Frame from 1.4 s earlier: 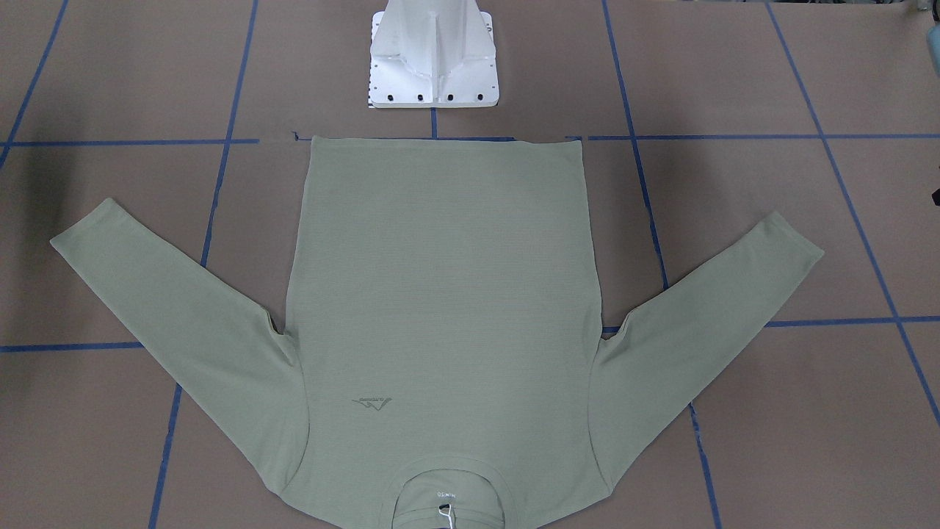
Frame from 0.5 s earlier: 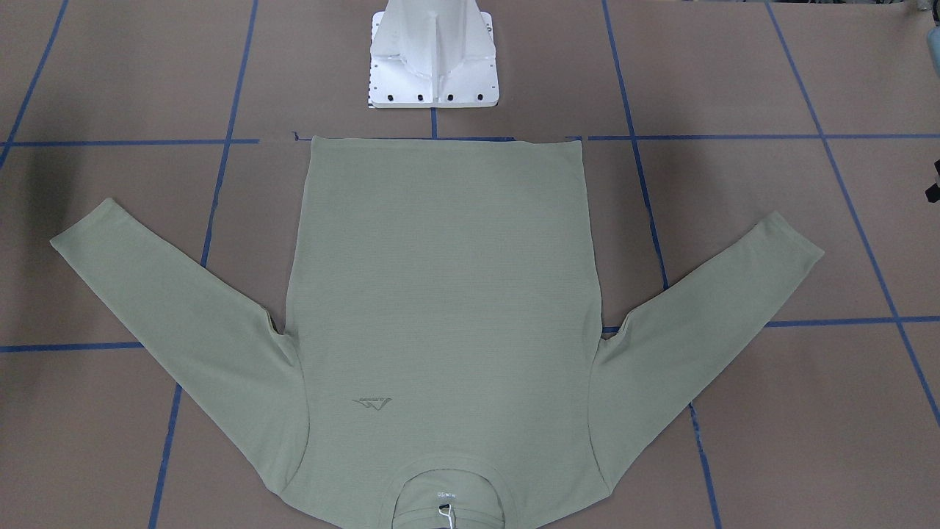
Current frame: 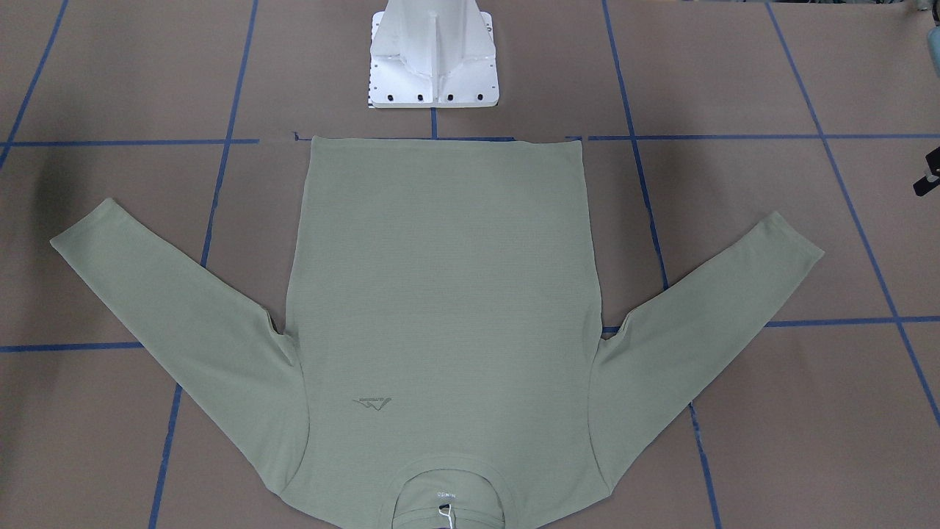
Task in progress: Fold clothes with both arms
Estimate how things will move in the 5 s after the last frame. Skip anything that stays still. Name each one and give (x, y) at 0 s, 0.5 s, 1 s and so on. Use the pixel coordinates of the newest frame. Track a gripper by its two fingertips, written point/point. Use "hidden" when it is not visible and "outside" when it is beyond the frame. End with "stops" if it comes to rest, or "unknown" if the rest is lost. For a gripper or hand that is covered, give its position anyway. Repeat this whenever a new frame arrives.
olive green long-sleeved shirt: (439, 344) (439, 344) (439, 344) (439, 344) (439, 344) (439, 344) (441, 344) (450, 344) (467, 344) (478, 343) (480, 342)
robot's right gripper: outside (24, 249)/outside (72, 241)/(25, 242) (78, 247)/(38, 244) (75, 248)/(42, 243) (64, 247)/(59, 246) (84, 240)/(83, 240) (182, 259)/(181, 259) (398, 266)/(397, 266) (568, 258)/(566, 258) (607, 272)/(596, 271)

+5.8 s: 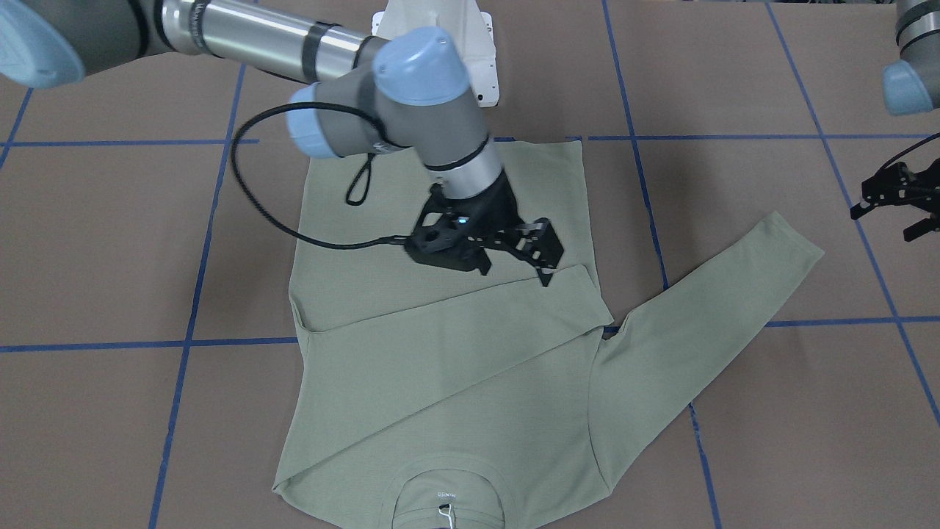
olive green long-sleeved shirt: (480, 342) (480, 342) (480, 342) (480, 342) (480, 342) (479, 342) (476, 342) (466, 341) (455, 340) (449, 339) (447, 338)
robot's left gripper: (904, 236)/(855, 215) (876, 259)/(833, 245) (853, 258)/(816, 248) (837, 256)/(806, 248) (828, 255)/(804, 248) (816, 253)/(810, 251) (790, 241)/(789, 241) (696, 251)/(695, 251) (488, 257)/(487, 257) (317, 252)/(316, 252) (312, 269)/(296, 267)
robot's right gripper: (554, 282)/(497, 273) (360, 290)/(311, 280) (262, 292)/(217, 280) (254, 292)/(209, 280) (254, 294)/(209, 281) (252, 294)/(207, 282) (246, 295)/(202, 282) (173, 294)/(127, 283) (78, 287)/(30, 279) (53, 281)/(5, 273) (52, 281)/(4, 272)

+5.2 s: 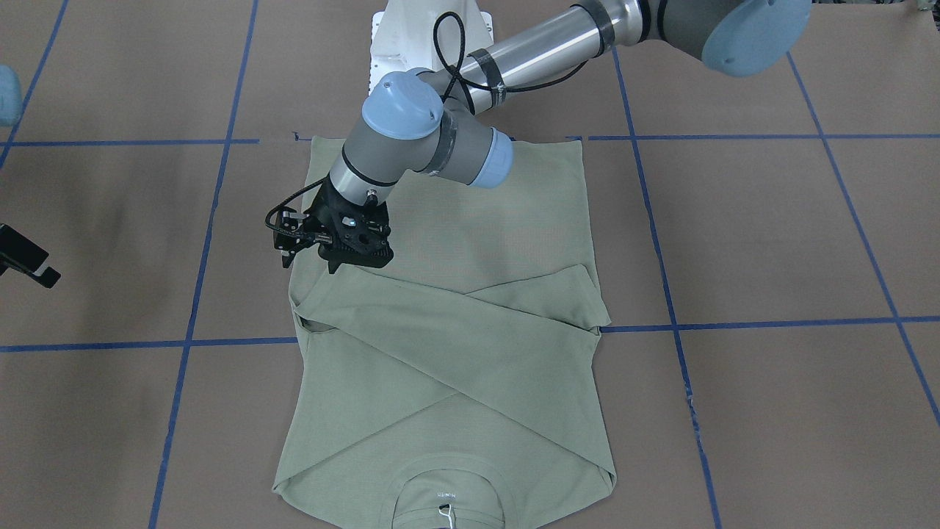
robot's left gripper: (323, 271)/(290, 266) (392, 254)/(353, 249) (496, 218)/(466, 212) (534, 207)/(504, 201) (537, 205)/(506, 199) (537, 205)/(506, 198) (537, 205)/(506, 198) (538, 206)/(507, 199) (541, 205)/(511, 198) (604, 173)/(576, 172) (607, 146)/(582, 153)
robot's right gripper: (54, 282)/(6, 273) (169, 266)/(127, 253) (314, 187)/(276, 177) (346, 145)/(312, 132) (332, 148)/(304, 133) (328, 151)/(304, 137) (327, 149)/(306, 137) (329, 147)/(308, 135) (322, 138)/(322, 138) (326, 131)/(325, 131) (327, 130)/(326, 129)

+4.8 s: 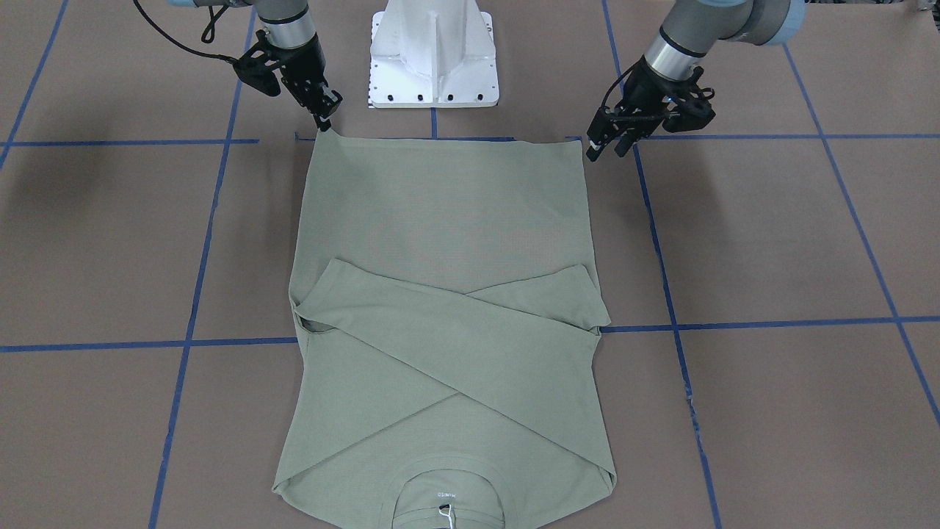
olive green long-sleeved shirt: (446, 338) (446, 338) (446, 338) (446, 338) (446, 338) (446, 338) (445, 334) (438, 323) (431, 311) (429, 316) (432, 336)
robot's left gripper: (615, 155)/(589, 159) (592, 135)/(567, 144) (581, 131)/(558, 141) (584, 135)/(562, 144) (583, 138)/(565, 146) (574, 144)/(574, 144) (565, 125)/(565, 125) (548, 89)/(547, 90) (539, 82)/(539, 82) (556, 168)/(556, 168) (609, 281)/(609, 281)
robot's right gripper: (326, 130)/(326, 129) (327, 130)/(326, 130) (324, 132)/(324, 132) (323, 133)/(322, 132) (322, 133)/(321, 133) (321, 135)/(320, 135) (309, 131)/(309, 131) (280, 102)/(279, 102) (268, 103)/(267, 102) (270, 197)/(269, 197) (225, 329)/(224, 328)

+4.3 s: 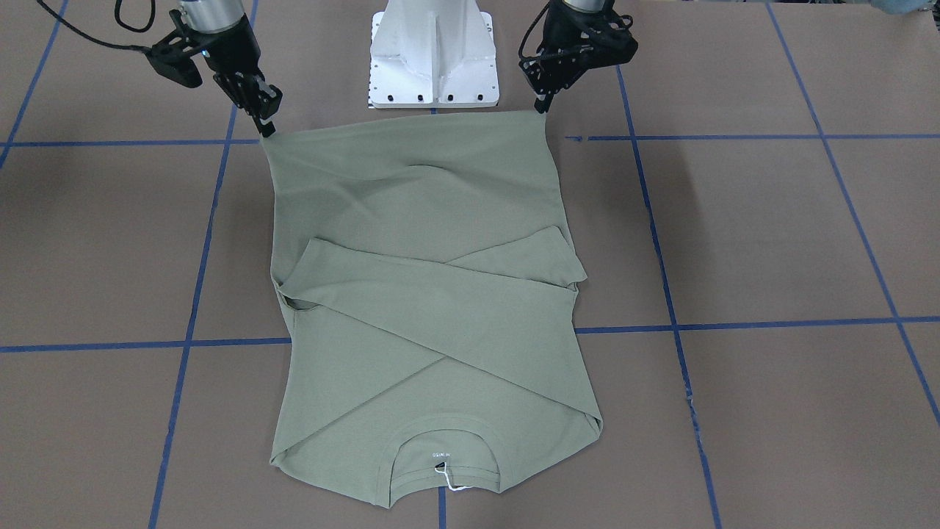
olive green long-sleeved shirt: (427, 306) (430, 326) (433, 347) (436, 367) stops
robot's left gripper: (541, 116)/(540, 116) (586, 234)/(586, 234) (621, 321)/(621, 321) (635, 366)/(635, 366) (625, 377)/(625, 377) (629, 379)/(624, 380) (628, 374)/(608, 379) stops
robot's right gripper: (270, 138)/(269, 138) (245, 270)/(244, 269) (235, 376)/(233, 375) (245, 410)/(243, 409) (246, 415)/(245, 414) (242, 423)/(235, 420) (258, 414)/(229, 400) (289, 319)/(260, 302) (289, 300)/(263, 281) (288, 296)/(266, 279) (280, 280)/(279, 279)

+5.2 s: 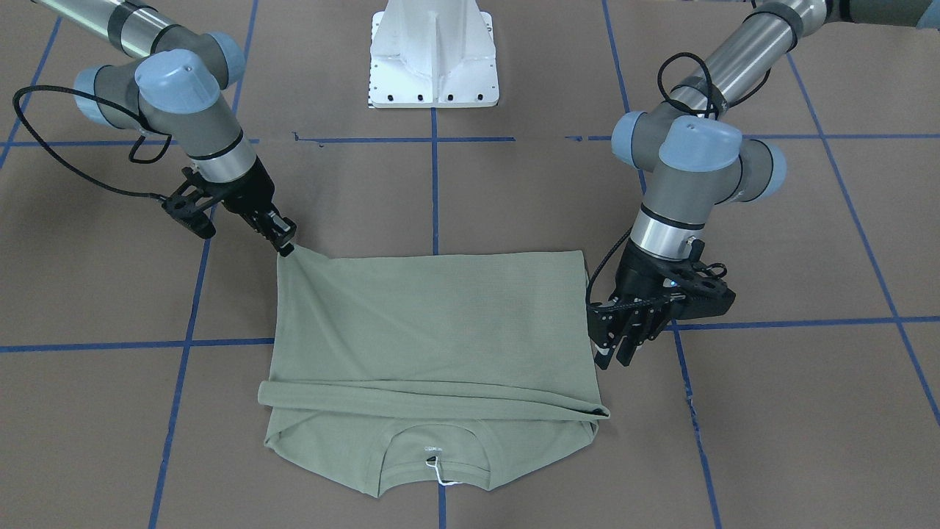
olive green long-sleeved shirt: (433, 363) (403, 297) (373, 232) (367, 220) (367, 220) (367, 220) (367, 220) (367, 220) (374, 225) (394, 241) (407, 251)
robot's left gripper: (622, 365)/(602, 368) (551, 261)/(528, 257) (529, 212)/(501, 206) (536, 205)/(502, 206) (538, 200)/(507, 207) (538, 215)/(509, 223) (534, 228)/(510, 235) (535, 231)/(518, 236) (537, 234)/(527, 237) (550, 256)/(549, 257) (571, 350)/(570, 351)
robot's right gripper: (287, 257)/(285, 256) (295, 169)/(294, 169) (323, 76)/(321, 75) (324, 59)/(307, 48) (298, 148)/(265, 124) (280, 206)/(245, 182) (278, 210)/(243, 185) (279, 210)/(244, 186) (281, 211)/(246, 187) (280, 214)/(245, 189) (275, 217)/(241, 191)

